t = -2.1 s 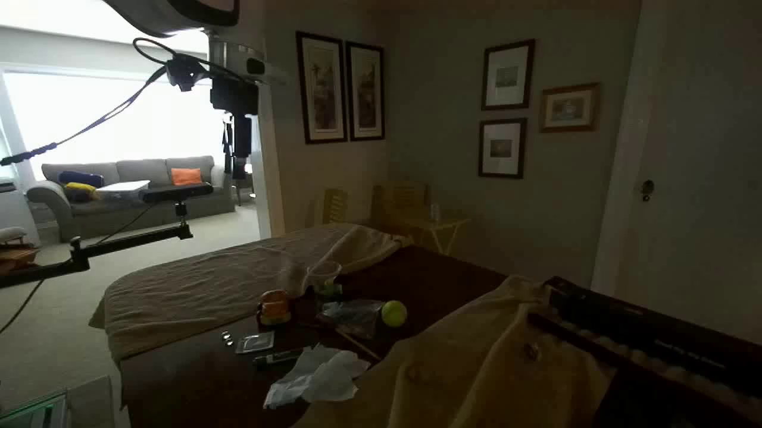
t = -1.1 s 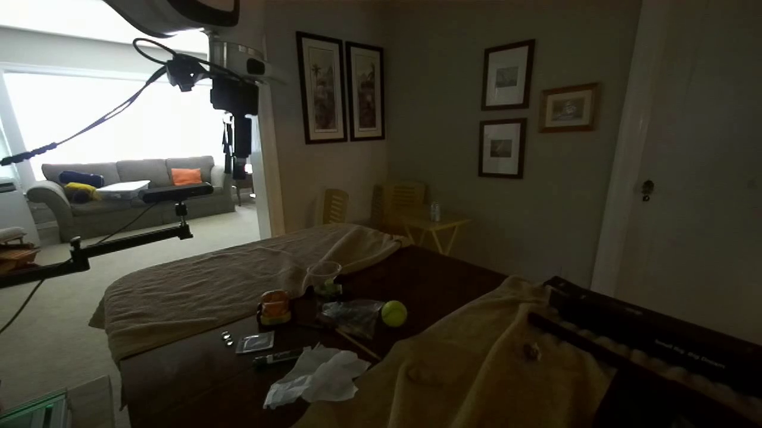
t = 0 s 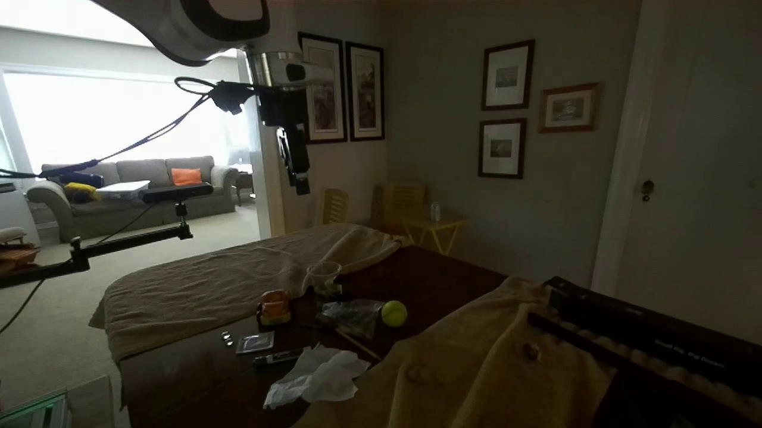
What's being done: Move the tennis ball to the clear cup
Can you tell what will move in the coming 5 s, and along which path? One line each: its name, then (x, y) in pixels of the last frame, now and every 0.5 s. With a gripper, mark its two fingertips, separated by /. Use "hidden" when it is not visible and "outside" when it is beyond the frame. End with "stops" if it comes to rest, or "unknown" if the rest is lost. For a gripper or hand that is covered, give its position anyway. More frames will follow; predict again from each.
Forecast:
gripper: (305, 193)/(298, 185) (332, 214)/(330, 201) (338, 229)/(339, 212) (360, 229)/(359, 210) (409, 249)/(406, 224) (394, 264)/(390, 243) (413, 276)/(409, 256) (414, 292)/(411, 272) (402, 306)/(399, 286) (395, 316)/(392, 297) (396, 318)/(393, 300)

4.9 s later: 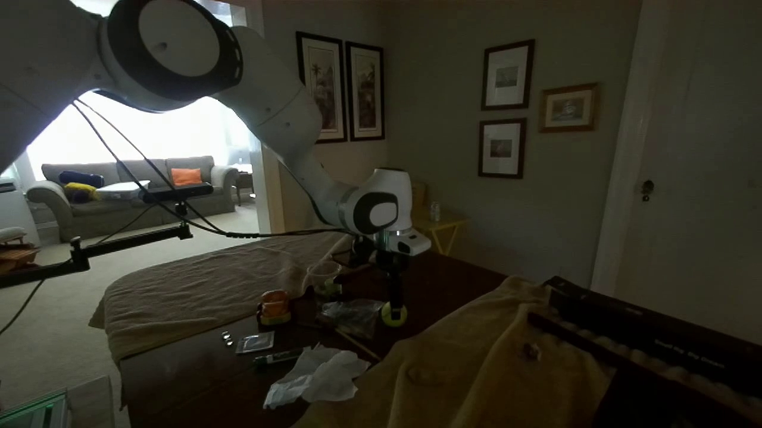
yellow-green tennis ball: (394, 314) (394, 314) (394, 313) (398, 307) (399, 284) (383, 262) (357, 254) (340, 256) (329, 258) (321, 263) (320, 264)
gripper: (396, 318)/(393, 299) (398, 321)/(394, 303) (397, 323)/(394, 310) (398, 319)/(396, 306) (409, 291)/(406, 279) (387, 267)/(383, 257) (360, 261)/(356, 252) (345, 264)/(341, 256) (334, 264)/(328, 257) (327, 269)/(320, 262) (326, 272)/(317, 265)

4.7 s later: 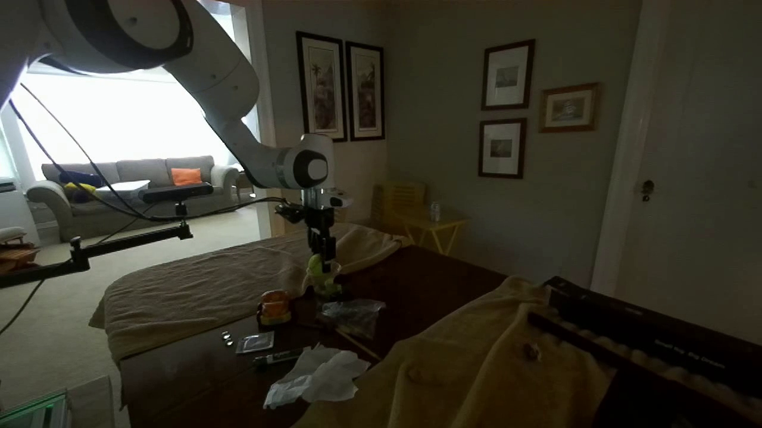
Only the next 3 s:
gripper: (327, 271)/(319, 264) (326, 269)/(316, 263) (329, 265)/(320, 259) (334, 265)/(324, 258) (336, 266)/(326, 259) (339, 264)/(325, 256) (338, 256)/(327, 247)

